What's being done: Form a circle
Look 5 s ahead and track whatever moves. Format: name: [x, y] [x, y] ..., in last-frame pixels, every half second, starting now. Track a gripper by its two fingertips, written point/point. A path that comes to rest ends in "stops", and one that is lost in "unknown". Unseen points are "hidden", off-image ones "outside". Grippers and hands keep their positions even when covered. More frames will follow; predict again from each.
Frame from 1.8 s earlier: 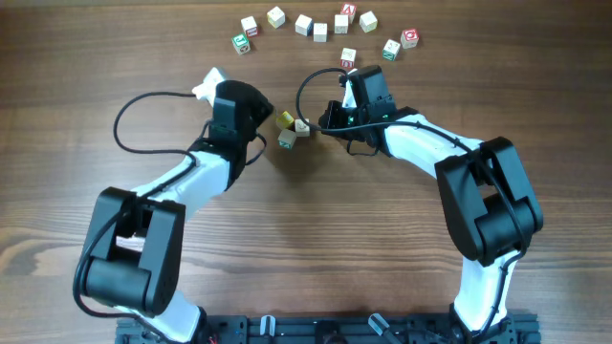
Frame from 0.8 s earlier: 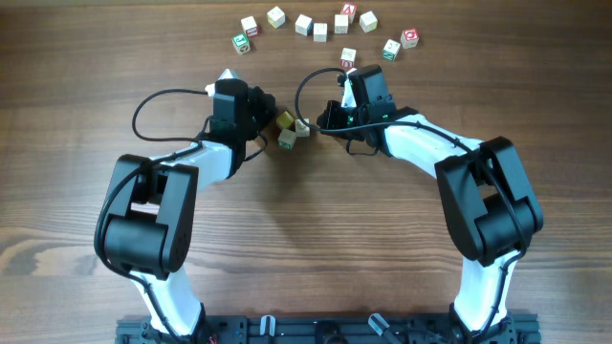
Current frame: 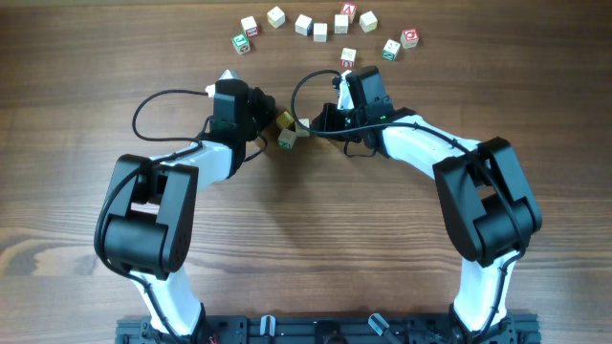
robot's left gripper: [272, 100]/[272, 100] [271, 101]/[272, 101] [271, 101]/[272, 101] [271, 101]/[272, 101] [271, 101]/[272, 101] [271, 101]/[272, 101] [272, 101]/[272, 101] [271, 100]/[271, 100] [240, 107]/[240, 107] [208, 131]/[208, 131] [208, 131]/[208, 131]
robot's right gripper: [313, 124]/[313, 124] [313, 123]/[313, 123] [313, 123]/[313, 123] [312, 122]/[312, 122] [310, 123]/[311, 123] [313, 120]/[313, 120] [305, 123]/[305, 123] [309, 116]/[309, 116] [295, 119]/[295, 119] [290, 122]/[290, 122] [289, 123]/[290, 123]

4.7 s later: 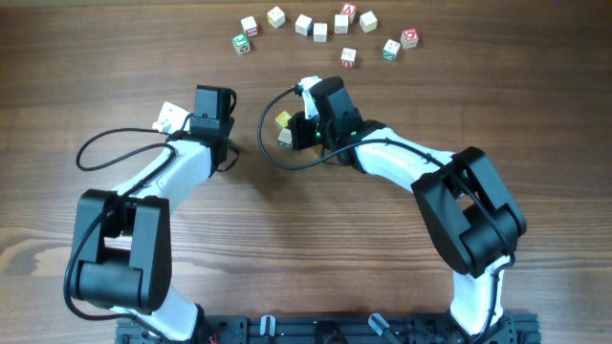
robot's left gripper: [208, 131]/[208, 131] [208, 132]/[208, 132] [208, 133]/[208, 133] [208, 133]/[208, 133] [208, 134]/[208, 134] [208, 134]/[208, 134] [208, 134]/[208, 134] [208, 134]/[208, 134] [202, 133]/[202, 133] [175, 132]/[175, 132] [172, 139]/[172, 138]
robot's right gripper: [289, 123]/[290, 123] [289, 123]/[290, 123] [289, 122]/[289, 122] [289, 124]/[289, 124] [289, 124]/[289, 124] [289, 124]/[289, 124] [290, 126]/[290, 126] [289, 110]/[289, 110] [367, 84]/[368, 84] [381, 86]/[381, 86] [347, 91]/[347, 91]

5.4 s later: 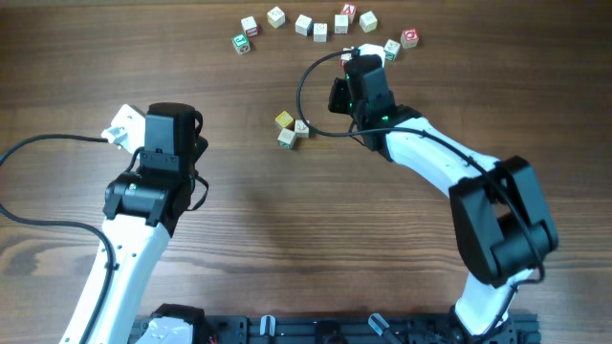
robot's left gripper: [172, 140]/[172, 140] [172, 140]/[172, 140] [172, 140]/[172, 140] [172, 140]/[172, 140] [172, 140]/[172, 140] [172, 140]/[172, 140] [172, 140]/[172, 140] [172, 140]/[172, 140] [172, 140]/[172, 140] [172, 140]/[172, 140] [166, 155]/[166, 155]
robot's right gripper: [342, 83]/[343, 83] [331, 98]/[331, 98] [322, 108]/[322, 108] [322, 120]/[322, 120] [313, 126]/[313, 126] [312, 125]/[312, 125] [311, 124]/[312, 124] [311, 122]/[311, 122] [310, 121]/[310, 121] [314, 122]/[314, 122] [372, 108]/[373, 108]

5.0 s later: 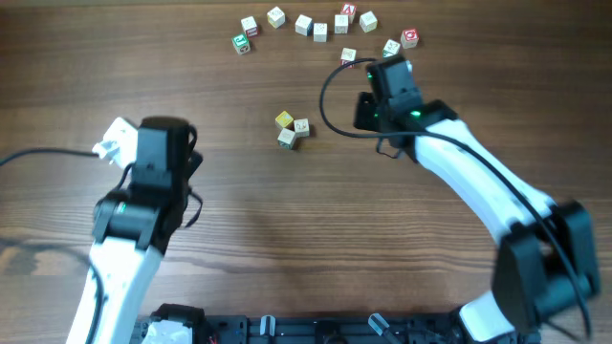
robot's left gripper: [166, 155]/[166, 155] [143, 195]/[144, 194] [123, 218]/[165, 183] stops
robot's right gripper: [372, 108]/[373, 108] [464, 131]/[471, 132] [543, 189]/[604, 209] [532, 206]/[596, 226] [546, 205]/[609, 233] [539, 188]/[585, 210] [471, 187]/[522, 165] [482, 170]/[524, 163] [458, 167]/[501, 173] [460, 169]/[502, 178] [460, 169]/[503, 178]

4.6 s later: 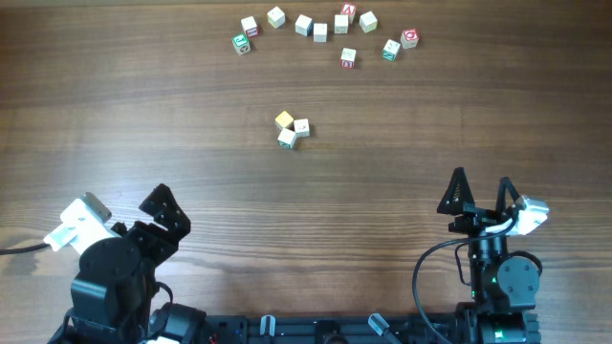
robot's left gripper: [124, 221]/[165, 186] [124, 221]/[165, 186] [124, 221]/[165, 186] [124, 221]/[165, 186] [124, 221]/[165, 186] [124, 221]/[165, 186] [115, 234]/[148, 198] [153, 192]/[188, 174] [150, 184]/[191, 171] [155, 189]/[196, 175] [155, 198]/[197, 182]

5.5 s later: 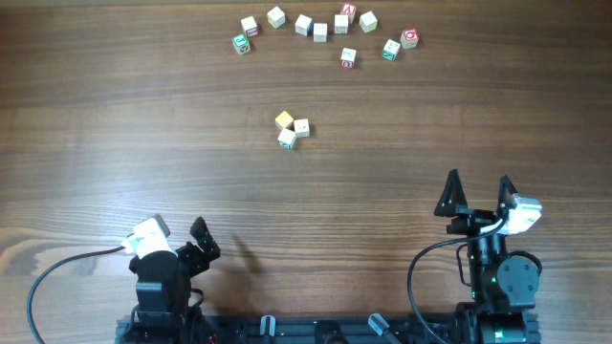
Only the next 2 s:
robot's left gripper: [159, 241]/[201, 221] [150, 199]/[192, 182] [148, 190]/[190, 175] stops

